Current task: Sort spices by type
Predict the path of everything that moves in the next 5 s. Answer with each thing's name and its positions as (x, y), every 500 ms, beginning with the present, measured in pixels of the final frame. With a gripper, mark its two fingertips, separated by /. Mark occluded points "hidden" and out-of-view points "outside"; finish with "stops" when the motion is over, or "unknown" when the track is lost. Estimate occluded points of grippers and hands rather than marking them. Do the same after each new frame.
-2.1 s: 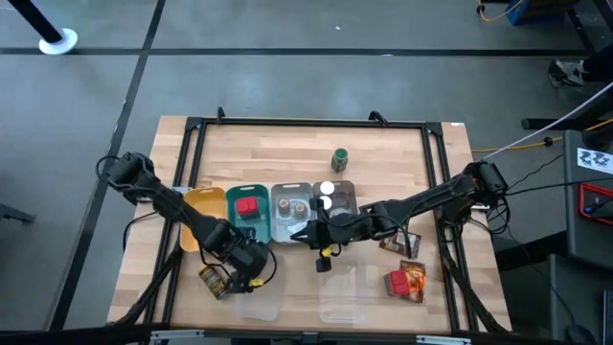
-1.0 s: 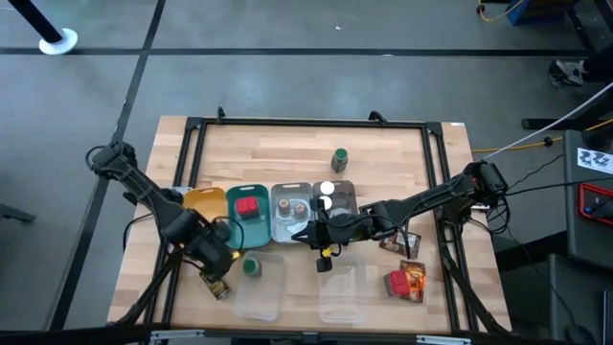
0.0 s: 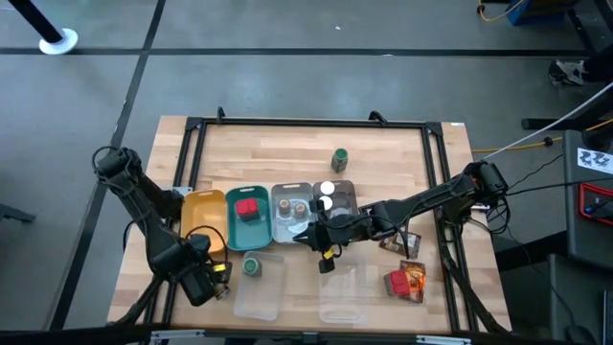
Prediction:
robot's left gripper: (197, 273)/(215, 276) (198, 281)/(216, 278) (204, 282)/(221, 279) (204, 279)/(221, 278) (207, 282)/(224, 283) (207, 278)/(224, 278) (206, 271)/(223, 272) (211, 274)/(227, 275) (211, 273)/(227, 274) (211, 270)/(228, 271) (212, 267)/(228, 271)

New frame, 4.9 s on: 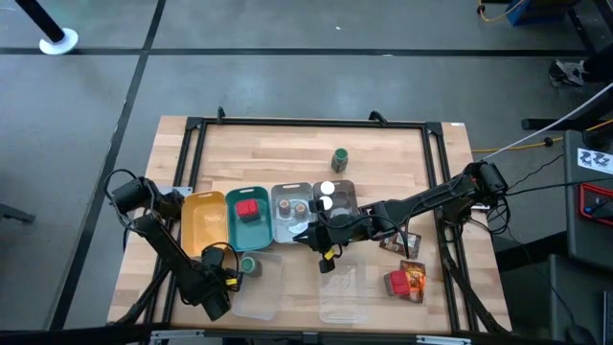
yellow-capped spice bottle: hidden hidden hidden hidden (224, 260) (235, 236) (228, 220) (220, 213) (219, 210) stops
robot's left gripper: (212, 267)/(228, 271) (213, 269)/(227, 272) (212, 267)/(224, 269) (211, 269)/(223, 272) (232, 249)/(242, 254) (245, 221)/(253, 231) (234, 206)/(242, 217) (223, 193)/(231, 203) (220, 189)/(228, 198) (222, 193)/(230, 202) (223, 195)/(230, 203)
robot's right gripper: (293, 240)/(293, 238) (293, 240)/(293, 239) (293, 240)/(293, 238) (293, 240)/(293, 238) (286, 238)/(286, 237) (277, 233)/(276, 232) (277, 227)/(277, 226) stops

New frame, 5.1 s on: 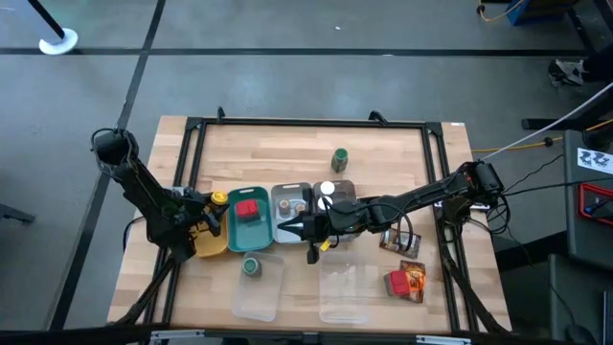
robot's left gripper: (223, 196)/(230, 205) (223, 195)/(231, 206) (222, 195)/(231, 206) (222, 195)/(230, 205) (223, 197)/(228, 208) (234, 183)/(239, 198) (257, 167)/(261, 182) (265, 156)/(270, 170) (263, 151)/(268, 165) (260, 155)/(265, 169) (260, 155)/(265, 169)
robot's right gripper: (277, 226)/(277, 225) (277, 226)/(277, 225) (277, 226)/(277, 225) (277, 226)/(277, 225) (281, 215)/(281, 214) (291, 202)/(291, 201) (313, 174)/(313, 173) (322, 143)/(323, 142) (336, 139)/(347, 131) (330, 153)/(342, 143) (333, 158)/(345, 148)

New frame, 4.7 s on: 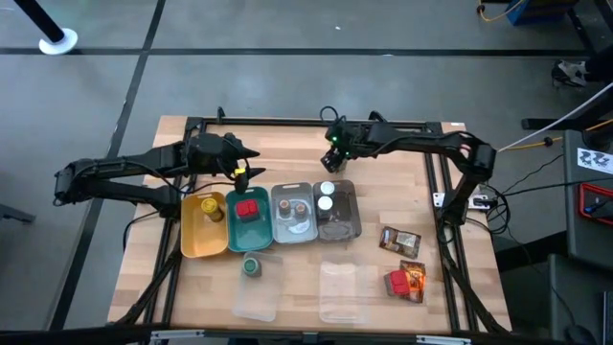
green-capped spice bottle: (339, 160) hidden hidden hidden (309, 149) (299, 159) (283, 174) (278, 182) (275, 188) stops
robot's left gripper: (260, 155)/(265, 169) (260, 155)/(265, 169) (260, 155)/(265, 169) (259, 156)/(265, 170) (260, 156)/(264, 171) (260, 155)/(264, 171) (263, 164)/(265, 180) (268, 178)/(268, 193) (280, 184)/(279, 199) stops
robot's right gripper: (330, 156)/(342, 146) (335, 160)/(346, 150) (334, 161)/(346, 151) (333, 160)/(342, 154) (318, 154)/(326, 147) (293, 154)/(297, 146) (284, 175)/(284, 164) (278, 191)/(277, 178) (276, 196)/(275, 183) stops

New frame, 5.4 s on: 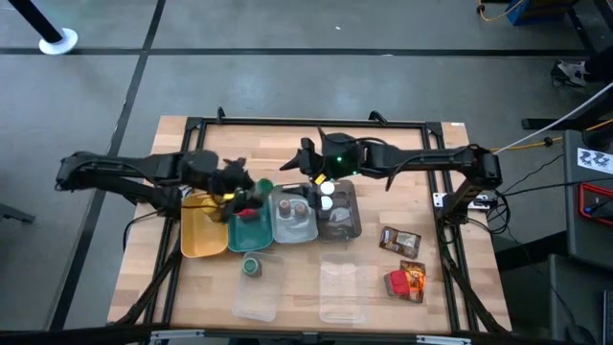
green-capped spice bottle: (259, 193) (257, 224) (255, 255) (253, 280) (255, 284) (257, 287) (257, 286) (258, 285) (259, 283) stops
robot's left gripper: (267, 192)/(265, 204) (258, 226)/(253, 240) (265, 260)/(262, 275) (260, 282)/(258, 297) (261, 284)/(260, 298) (263, 285)/(264, 299) (264, 284)/(265, 297) (266, 281)/(267, 295) stops
robot's right gripper: (282, 192)/(280, 171) (285, 209)/(282, 188) (289, 233)/(286, 210) (293, 251)/(290, 227) (285, 272)/(284, 248) (271, 279)/(273, 257) (268, 278)/(271, 255) (268, 276)/(271, 254) (265, 278)/(268, 256) (262, 282)/(265, 260) (263, 284)/(265, 262)

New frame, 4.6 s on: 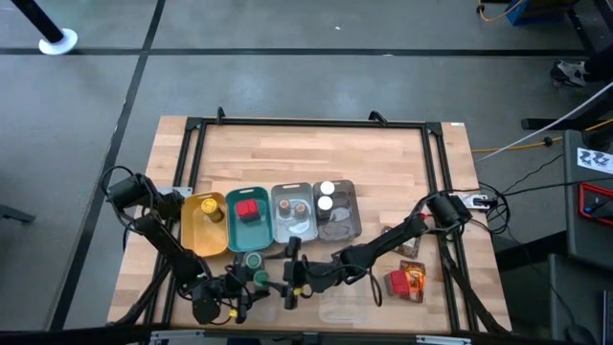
green-capped spice bottle: (261, 281) (263, 283) (266, 284) (267, 287) (265, 291) (264, 295) stops
robot's left gripper: (270, 279)/(272, 292) (270, 282)/(271, 295) (274, 284)/(274, 297) (274, 282)/(274, 300) (272, 285)/(271, 304) (263, 287)/(260, 308) (254, 269)/(249, 291) (256, 248)/(254, 269) stops
robot's right gripper: (262, 283)/(265, 260) (263, 285)/(265, 262) (264, 286)/(265, 264) (264, 287)/(265, 264) (264, 287)/(265, 264) (277, 281)/(278, 258) (304, 269)/(310, 248) (348, 273)/(363, 262) (379, 279)/(397, 271) (390, 286)/(409, 280) (388, 285)/(407, 279)

